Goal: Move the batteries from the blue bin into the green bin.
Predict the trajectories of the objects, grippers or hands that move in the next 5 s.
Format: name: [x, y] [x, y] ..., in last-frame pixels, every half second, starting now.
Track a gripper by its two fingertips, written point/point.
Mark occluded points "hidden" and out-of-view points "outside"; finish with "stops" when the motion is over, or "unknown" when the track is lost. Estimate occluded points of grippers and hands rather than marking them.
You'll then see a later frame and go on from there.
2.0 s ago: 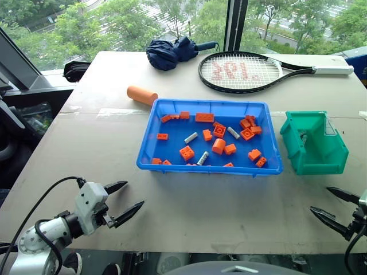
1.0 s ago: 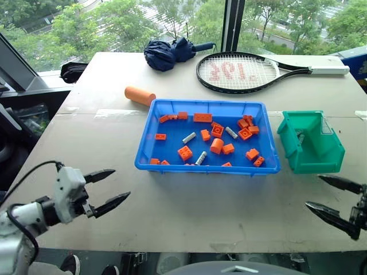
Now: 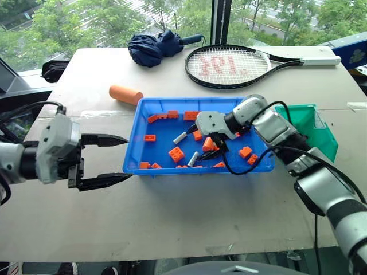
gray cylindrical battery: [193, 159] [193, 159] [192, 159] [193, 155] [235, 152] [277, 149] [310, 144] hidden [307, 143] stops
left gripper: [129, 141]/[133, 175] [114, 146]/[123, 179] [113, 143]/[123, 176] [117, 141]/[126, 174] [135, 128]/[143, 161] [153, 116]/[159, 148] [155, 104]/[162, 135] [115, 124]/[126, 150] [105, 130]/[118, 157] [101, 129]/[115, 156] [101, 125]/[115, 151]
right gripper: [186, 132]/[197, 160] [183, 143]/[194, 166] [189, 151]/[191, 164] [193, 151]/[195, 158] [242, 138]/[236, 150] [291, 125]/[276, 142] [314, 106]/[294, 126] [193, 109]/[188, 135] [177, 125]/[174, 147] [174, 130]/[171, 140] [173, 126]/[172, 135]

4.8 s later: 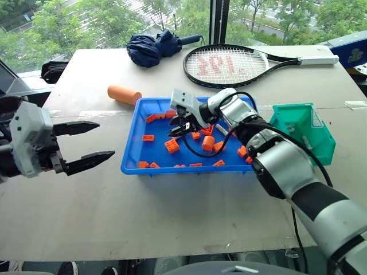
gray cylindrical battery: [307, 143] hidden hidden hidden [311, 144] [311, 144] [311, 144] hidden hidden [313, 146] [314, 146]
gray cylindrical battery: [178, 136] [176, 136] [175, 136] [177, 129] [265, 111] [299, 121] [296, 144] hidden hidden [299, 146] [300, 146]
gray cylindrical battery: [222, 129] [219, 129] hidden [221, 129] [224, 129] [225, 129] [225, 129] [225, 129] [226, 125] [276, 112] [308, 128]
left gripper: [100, 125]/[115, 152] [101, 124]/[116, 151] [100, 124]/[115, 151] [104, 123]/[120, 150] [152, 108]/[162, 139] [183, 102]/[190, 134] [192, 101]/[199, 133] [166, 111]/[175, 139] [165, 112]/[175, 140] [191, 99]/[201, 129] [212, 107]/[216, 138]
right gripper: [169, 124]/[167, 135] [179, 130]/[178, 135] [177, 132]/[176, 137] [177, 126]/[175, 132] [265, 108]/[260, 114] [310, 105]/[297, 114] [298, 105]/[277, 119] [237, 116]/[225, 129] [227, 120]/[220, 128] [275, 109]/[270, 114] [317, 114]/[304, 121]

